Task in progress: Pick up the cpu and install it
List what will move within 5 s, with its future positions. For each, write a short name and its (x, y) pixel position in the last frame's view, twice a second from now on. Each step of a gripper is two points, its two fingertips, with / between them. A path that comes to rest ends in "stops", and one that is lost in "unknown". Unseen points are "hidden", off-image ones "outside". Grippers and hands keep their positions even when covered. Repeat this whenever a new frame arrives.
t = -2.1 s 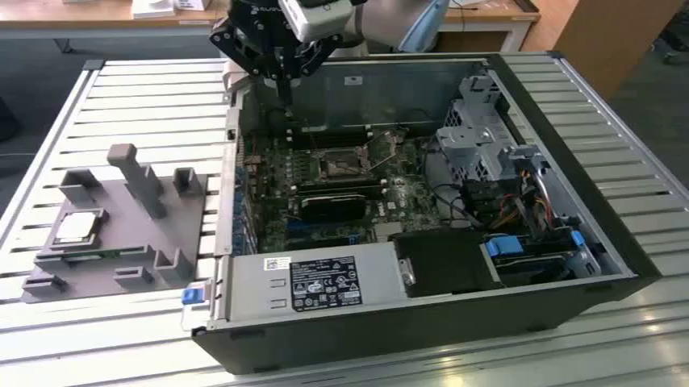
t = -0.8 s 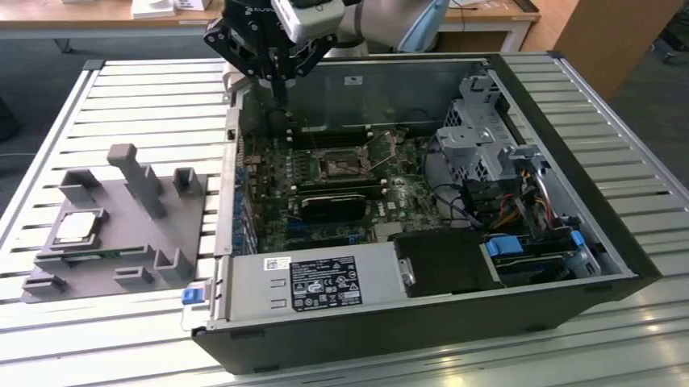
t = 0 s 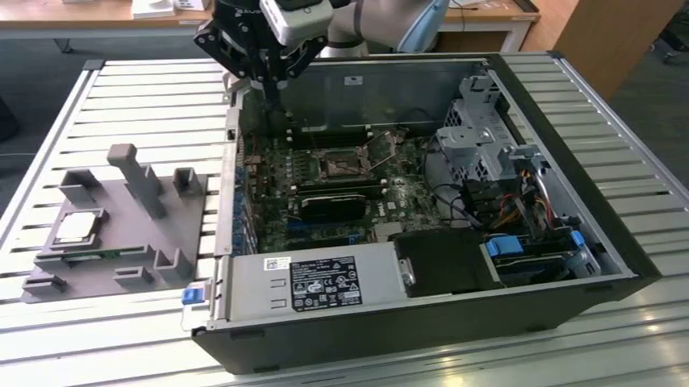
gripper: (277, 120)/(276, 120) (272, 121)/(272, 121) (267, 122)/(267, 122) (263, 123)/(262, 123) (259, 124)/(258, 124) (252, 125)/(252, 125) (242, 126)/(242, 126) (233, 128)/(232, 128) (225, 129)/(224, 129) (214, 130)/(213, 130) (197, 133)/(197, 133)

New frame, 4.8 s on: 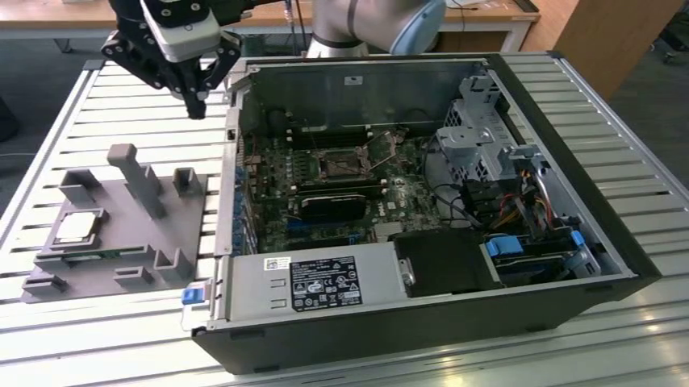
gripper: (204, 132)/(204, 132) (186, 135)/(186, 135) (171, 135)/(170, 135) (151, 137)/(150, 137) (133, 139)/(133, 139) (119, 141)/(119, 141) (107, 143)/(106, 143) (93, 144)/(92, 144) (81, 146)/(80, 146) (71, 147)/(70, 147) (60, 148)/(59, 148)

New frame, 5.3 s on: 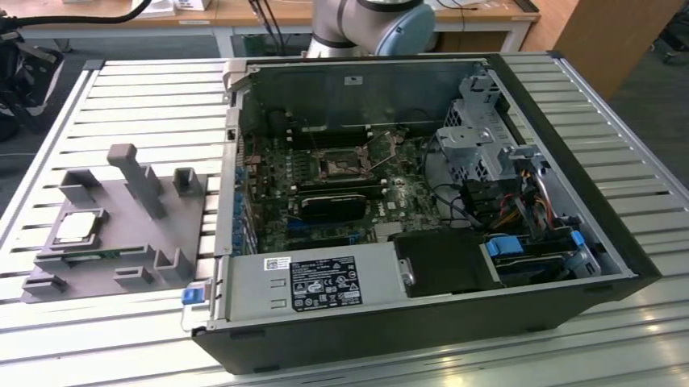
gripper: (52, 150)/(52, 150) (38, 152)/(37, 152) (25, 154)/(24, 154) (19, 155)/(18, 155) (19, 155)/(18, 155) (19, 156)/(19, 156) (20, 157)/(20, 157) (21, 158)/(21, 158) stops

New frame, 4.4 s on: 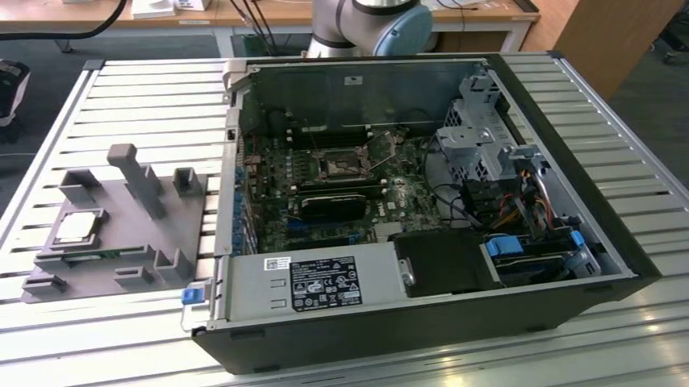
gripper: (23, 160)/(23, 160) (24, 161)/(24, 161) (27, 162)/(23, 162) (37, 163)/(14, 163) (47, 162)/(5, 163) (53, 162)/outside (59, 160)/outside (61, 161)/outside (63, 164)/outside stops

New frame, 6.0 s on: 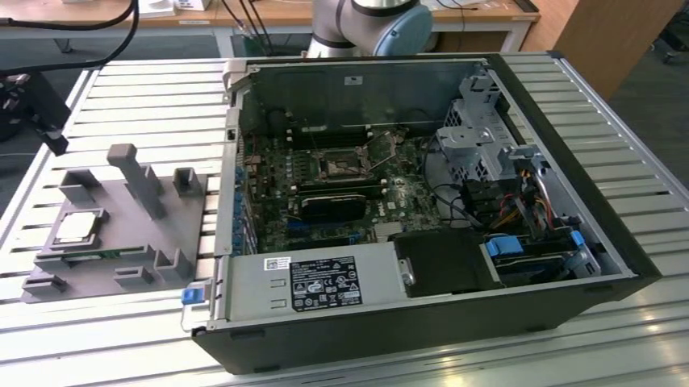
gripper: (68, 170)/outside (71, 173)/(1, 174) (75, 177)/(6, 179) (78, 181)/(10, 183) (80, 184)/(12, 186) (82, 186)/(14, 188) (83, 187)/(16, 189) (84, 189)/(18, 191) (86, 191)/(21, 193) stops

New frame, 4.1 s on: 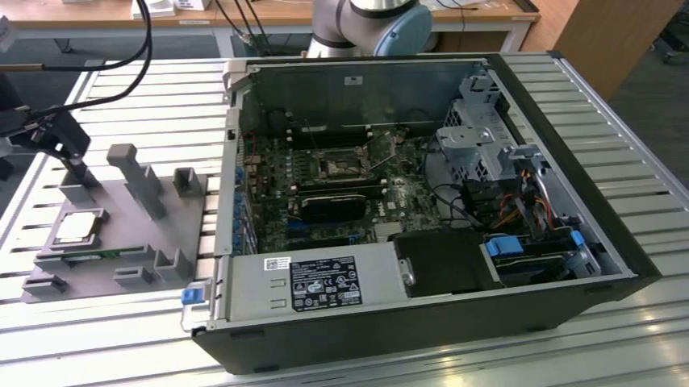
gripper: (87, 192)/(21, 194) (88, 194)/(23, 196) (90, 195)/(25, 197) (91, 197)/(27, 199) (93, 199)/(29, 201) (94, 200)/(31, 202) (95, 201)/(32, 203) (97, 203)/(34, 205) (98, 207)/(35, 209) (99, 211)/(37, 213) (101, 214)/(39, 216)

